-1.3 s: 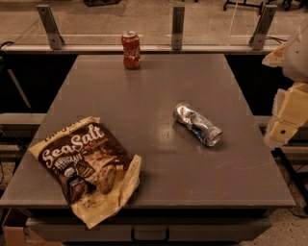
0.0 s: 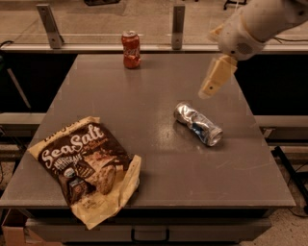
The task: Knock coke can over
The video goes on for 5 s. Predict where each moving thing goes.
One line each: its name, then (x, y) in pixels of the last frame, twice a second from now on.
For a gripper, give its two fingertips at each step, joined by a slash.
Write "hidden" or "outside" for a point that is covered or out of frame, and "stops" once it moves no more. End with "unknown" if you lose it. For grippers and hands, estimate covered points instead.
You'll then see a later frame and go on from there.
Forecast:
robot gripper: (203, 95)/(210, 36) (190, 84)/(200, 26) (177, 77)/(192, 23) (150, 65)/(171, 21) (126, 57)/(155, 23) (124, 58)/(151, 29) (122, 60)/(147, 35) (119, 58)/(141, 37) (115, 56)/(134, 37) (119, 54)/(128, 42) (123, 54)/(128, 44)

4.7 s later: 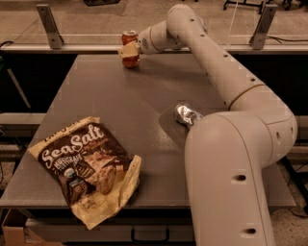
red coke can: (130, 49) (135, 49) (141, 42) (146, 43) (150, 57) (149, 72) (145, 83) (141, 86) (137, 91) (138, 94) (138, 88)
robot gripper: (120, 53)/(126, 44) (125, 54)/(130, 44) (131, 49)/(136, 39) (140, 55)/(142, 43) (148, 71)/(148, 56) (150, 86)/(149, 71) (149, 96)/(147, 80) (146, 98)/(141, 78) (147, 103)/(133, 70) (155, 96)/(143, 51) (165, 84)/(167, 34)

